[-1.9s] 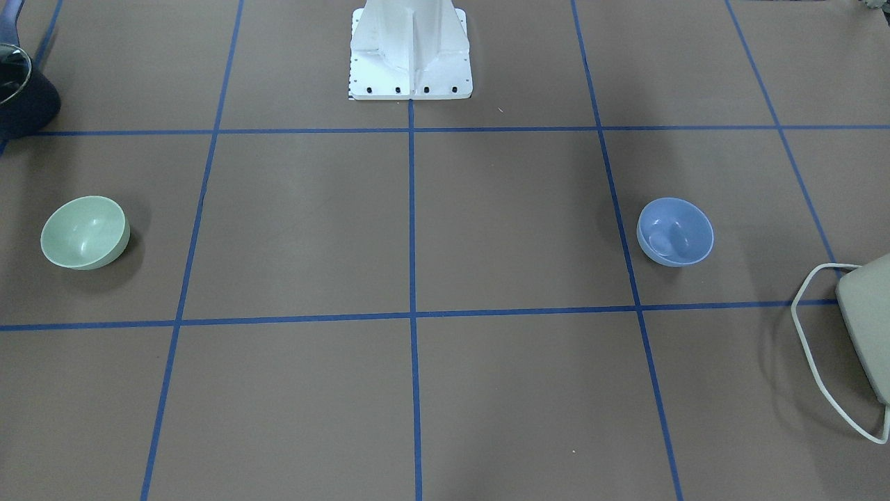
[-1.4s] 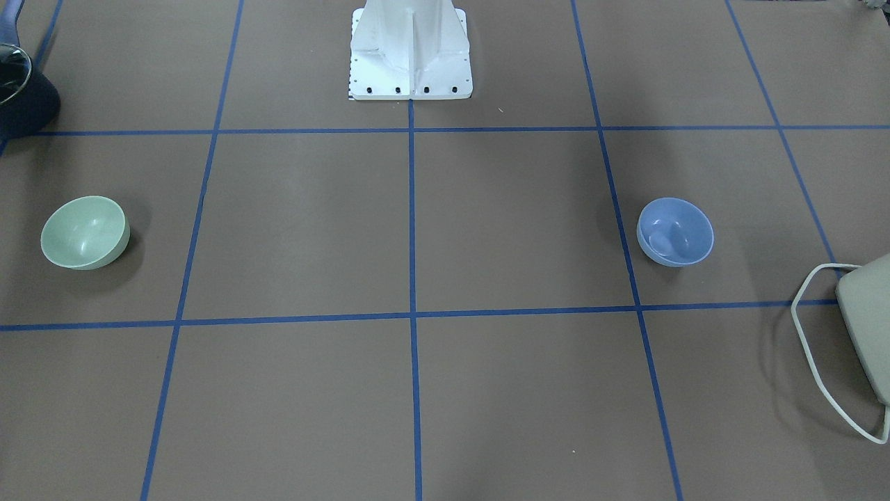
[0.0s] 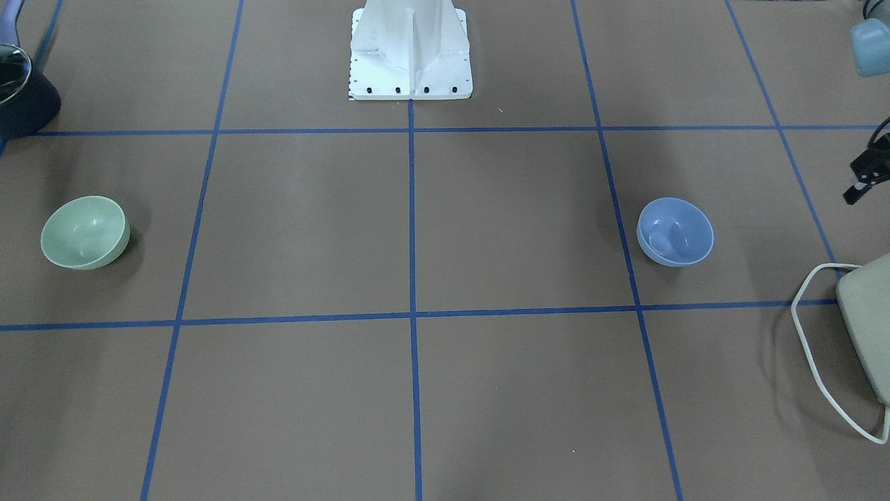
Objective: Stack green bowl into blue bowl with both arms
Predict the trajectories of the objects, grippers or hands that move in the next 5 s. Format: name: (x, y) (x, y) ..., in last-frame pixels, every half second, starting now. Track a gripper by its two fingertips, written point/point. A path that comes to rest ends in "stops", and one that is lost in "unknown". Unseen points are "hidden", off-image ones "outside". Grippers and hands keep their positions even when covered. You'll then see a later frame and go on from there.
blue bowl: (676, 232) (676, 232) (676, 232) (675, 232) (637, 229) (600, 226) (555, 223) (496, 221) (436, 218) (411, 216) (409, 215)
robot's left gripper: outside/(863, 208) (800, 222)/(750, 217) (760, 228)/(715, 224) (734, 244)/(703, 241) (712, 245)/(709, 244) (689, 235)/(687, 234) (567, 223)/(565, 223) (477, 215)/(475, 215) (452, 219)/(450, 219) (449, 217)/(447, 217) (452, 216)/(436, 216)
robot's right gripper: outside (3, 218)/outside stops

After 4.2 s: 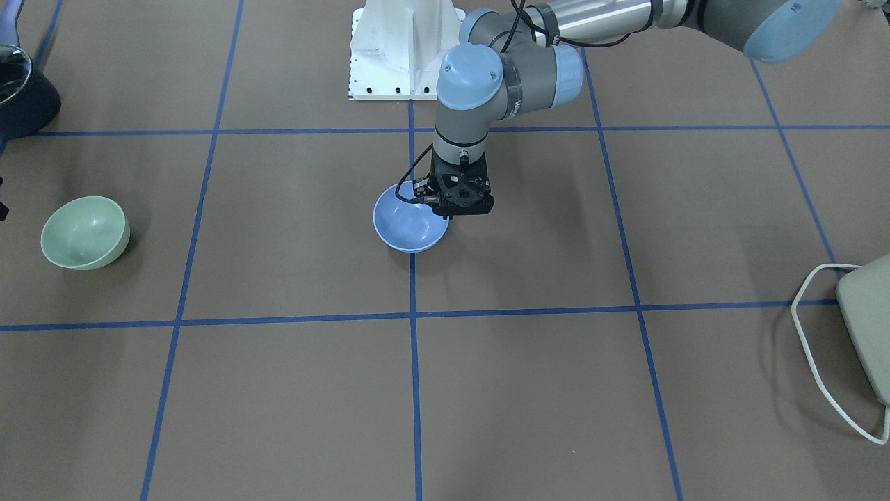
robot's left gripper: (450, 218)/(448, 218) (447, 217)/(444, 217) (465, 210)/(429, 209) (573, 197)/(519, 193) (829, 217)/(764, 204) outside outside stops
robot's right gripper: (4, 219)/outside (4, 219)/outside (4, 220)/outside (4, 216)/outside (2, 200)/outside (21, 194)/outside (40, 199)/outside (54, 223)/outside (64, 229)/(26, 236) (60, 234)/(34, 238) (56, 239)/(43, 242)

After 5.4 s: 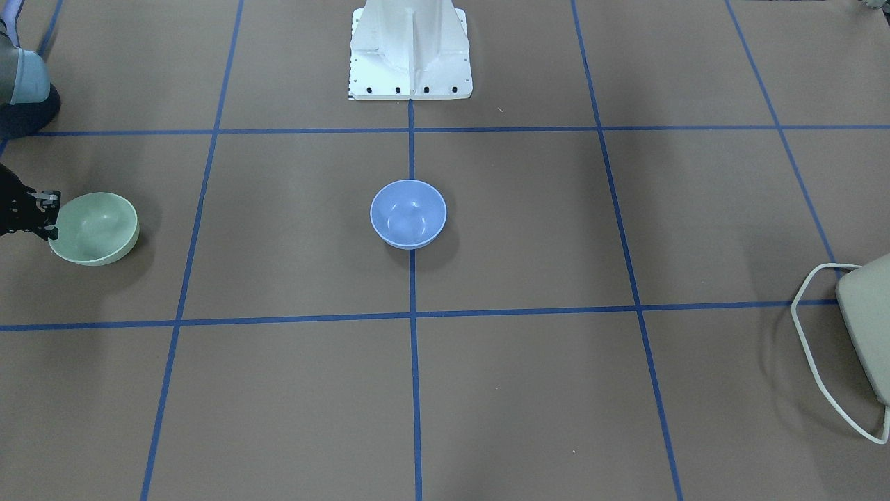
green bowl: (93, 228) (155, 228) (297, 214) (407, 203) stops
robot's right gripper: (57, 237)/(55, 237) (113, 236)/(111, 237) (290, 228)/(288, 228) (376, 199)/(374, 198) (380, 201)/(378, 201) (376, 204)/(374, 203) (375, 205)/(372, 204) (376, 203)/(374, 203) (378, 205)/(376, 205) (380, 206)/(378, 206) (384, 206)/(356, 204)

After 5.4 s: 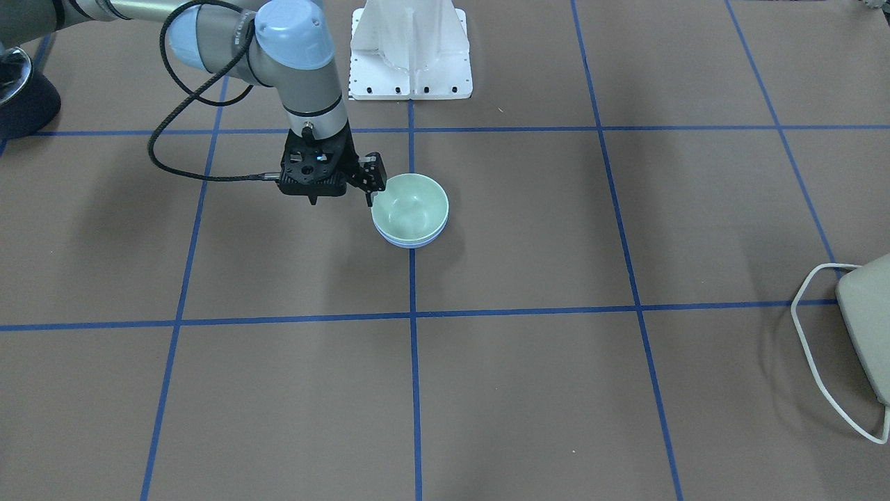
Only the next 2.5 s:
robot's right gripper: (371, 206)/(319, 205) (245, 248)/(183, 252) (22, 251)/outside outside outside outside

